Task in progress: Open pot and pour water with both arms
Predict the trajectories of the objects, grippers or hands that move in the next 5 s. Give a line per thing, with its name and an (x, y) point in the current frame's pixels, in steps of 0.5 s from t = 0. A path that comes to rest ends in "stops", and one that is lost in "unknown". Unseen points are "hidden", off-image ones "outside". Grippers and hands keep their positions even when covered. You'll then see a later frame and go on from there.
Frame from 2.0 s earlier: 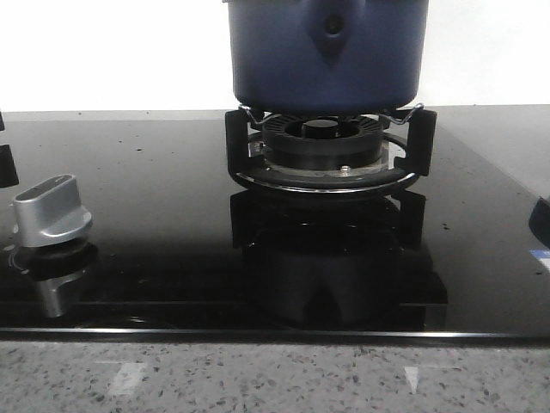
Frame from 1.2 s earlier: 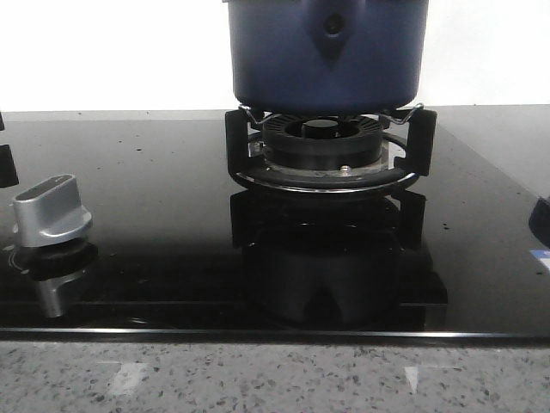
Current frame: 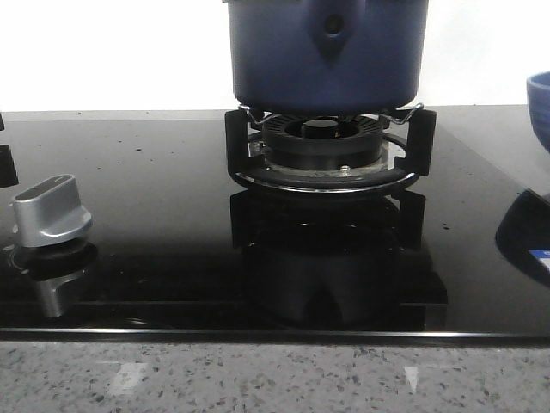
blue bowl: (541, 108) (531, 17) hidden hidden hidden hidden hidden hidden hidden hidden hidden

